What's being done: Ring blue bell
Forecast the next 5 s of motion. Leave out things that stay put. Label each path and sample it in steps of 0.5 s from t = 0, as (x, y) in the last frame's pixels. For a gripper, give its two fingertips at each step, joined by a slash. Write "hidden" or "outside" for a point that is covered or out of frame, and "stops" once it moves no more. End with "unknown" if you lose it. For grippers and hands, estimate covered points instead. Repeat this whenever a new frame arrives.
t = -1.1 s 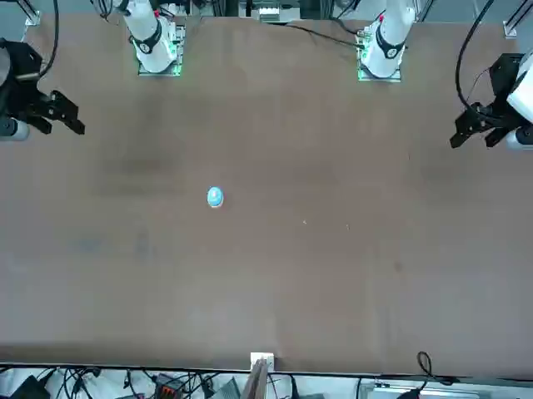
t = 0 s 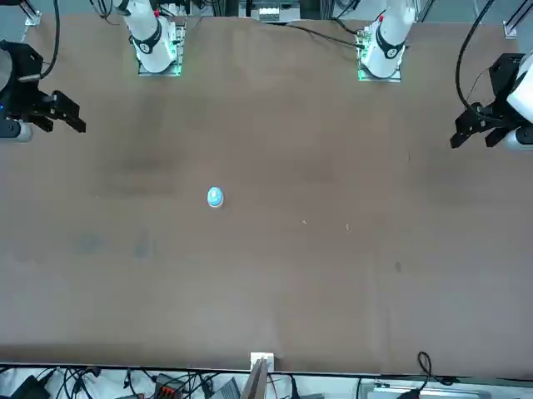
left gripper: (84, 131)/(50, 130) (85, 129)/(53, 129) (86, 128)/(56, 128) (83, 128)/(69, 128) (85, 128)/(77, 129) (132, 139)/(127, 140) (165, 155)/(162, 156) (186, 165)/(183, 165) (206, 178)/(203, 178) (219, 187)/(217, 187) (217, 192)/(215, 192)

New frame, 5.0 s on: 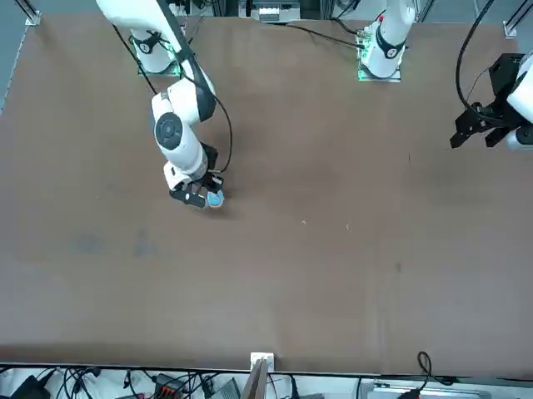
left gripper: (217, 192)/(215, 192) (217, 193)/(214, 193) (217, 194)/(215, 194) (218, 197)/(216, 197) (219, 197)/(217, 197) (217, 194)/(215, 194) (193, 176)/(190, 176) (168, 157)/(165, 157) (128, 153)/(126, 153) (87, 157)/(85, 158) (72, 156)/(69, 157)

